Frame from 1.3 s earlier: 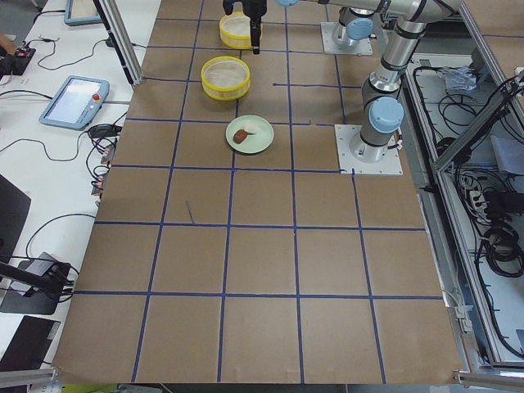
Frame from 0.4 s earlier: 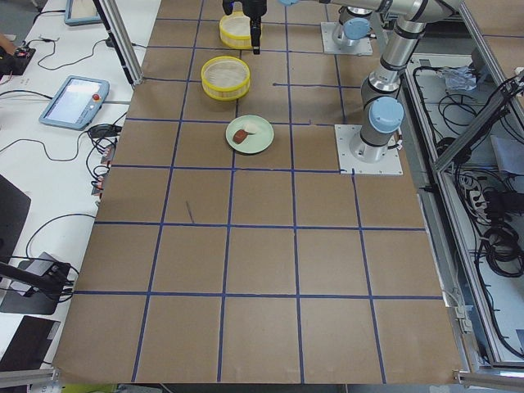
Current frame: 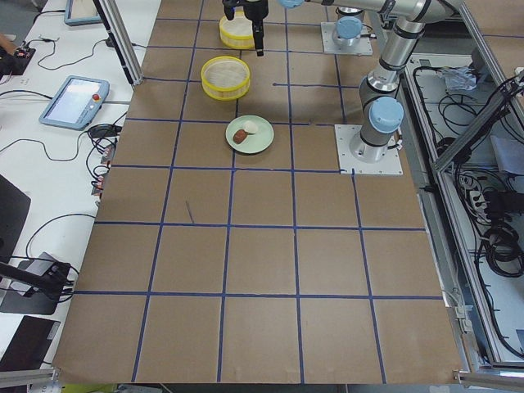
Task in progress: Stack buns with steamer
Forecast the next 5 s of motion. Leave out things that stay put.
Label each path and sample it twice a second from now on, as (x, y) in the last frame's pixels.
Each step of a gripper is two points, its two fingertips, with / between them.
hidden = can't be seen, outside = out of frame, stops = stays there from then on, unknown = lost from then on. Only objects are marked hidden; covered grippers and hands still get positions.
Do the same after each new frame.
white bun: (251, 127) (251, 127) (251, 127) (250, 125) (243, 112) (236, 98) (231, 87) (229, 85) (227, 83) hidden hidden
yellow steamer tier: (241, 30) (241, 30) (241, 30) (241, 30) (241, 28) (241, 27) (241, 24) (237, 20) (234, 15) (230, 29) (226, 44)
robot's left gripper: (260, 57)/(259, 39) (261, 63)/(260, 45) (250, 104)/(250, 88) (250, 130)/(250, 114) (251, 129)/(251, 122) (242, 115)/(242, 113) (230, 83)/(230, 82) (226, 71)/(224, 67) (227, 79)/(221, 63) (229, 114)/(231, 99) (242, 137)/(246, 123)
robot's right gripper: outside outside (244, 15)/(245, 5) (246, 18)/(246, 8) (245, 18)/(246, 11) (245, 15)/(246, 13) (243, 10)/(243, 9) (240, 3)/(240, 2) (235, 1)/(236, 0) (233, 11)/(234, 10) (236, 32)/(237, 31)

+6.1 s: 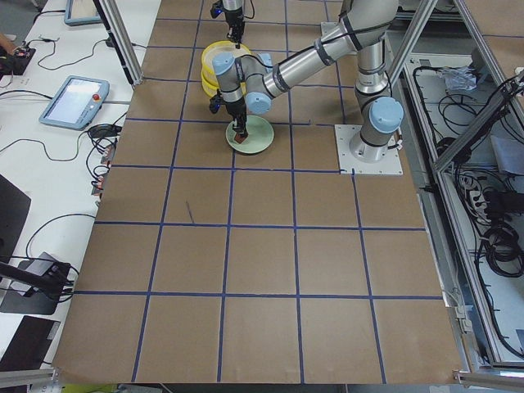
brown bun: (240, 136) (231, 102) (224, 75) (223, 67) stops
robot's left gripper: (244, 133)/(245, 131) (236, 100)/(236, 98) (225, 68)/(224, 65) (225, 59)/(224, 56) (229, 65)/(220, 51) (227, 75)/(220, 56) (229, 63)/(227, 45) (244, 51)/(243, 34) (255, 57)/(254, 40) stops
robot's right gripper: (238, 49)/(239, 48) (238, 50)/(239, 49) (238, 51)/(239, 50) (237, 51)/(238, 50) (236, 51)/(238, 49) (230, 48)/(236, 40) (234, 16)/(238, 7) outside outside stops

